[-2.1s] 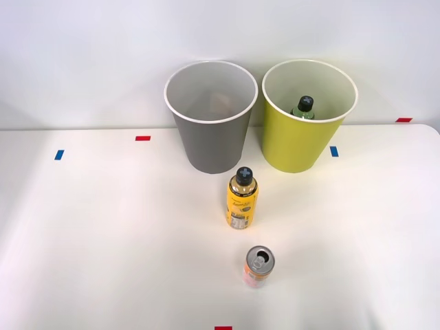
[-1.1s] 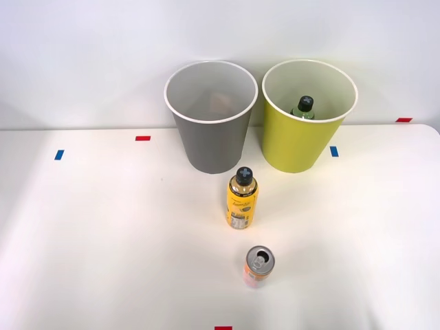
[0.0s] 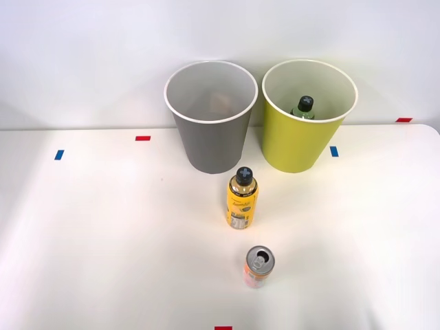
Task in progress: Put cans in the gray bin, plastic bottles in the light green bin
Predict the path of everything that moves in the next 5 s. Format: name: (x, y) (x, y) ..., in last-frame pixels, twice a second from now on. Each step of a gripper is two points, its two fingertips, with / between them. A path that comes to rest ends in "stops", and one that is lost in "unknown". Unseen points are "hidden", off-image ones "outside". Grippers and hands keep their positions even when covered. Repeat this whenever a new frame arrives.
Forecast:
robot's right gripper: outside outside outside outside outside outside/(354, 315) outside/(335, 300) (272, 329)/(319, 292) (254, 302)/(300, 270) (248, 303)/(293, 271) (237, 286)/(281, 256)

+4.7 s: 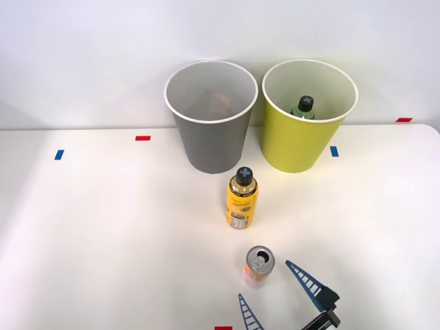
orange and pink can: (258, 267) (258, 267) (258, 267) (260, 267) (259, 258) (256, 226) (239, 164) (227, 97) (217, 53) (211, 42) hidden
robot's right gripper: (243, 298)/(287, 266) (233, 279)/(276, 250) (228, 271)/(271, 243) (248, 259)/(259, 252) (251, 245)/(252, 245) (247, 210)/(248, 210) (230, 147)/(231, 146) (217, 73)/(218, 73) (208, 37)/(209, 36) (203, 22)/(204, 21) (193, 24)/(216, 18)

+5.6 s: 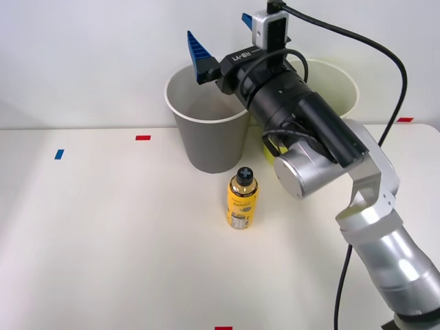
robot's right gripper: (192, 34)/(242, 18) (245, 79)/(298, 66) (301, 159)/(353, 147) (337, 217)/(389, 210) (350, 257)/(404, 259) (347, 264)/(400, 268) (339, 249)/(392, 251) (328, 255)/(375, 256) (337, 289)/(386, 290) (340, 302)/(391, 303) (333, 301)/(385, 302)

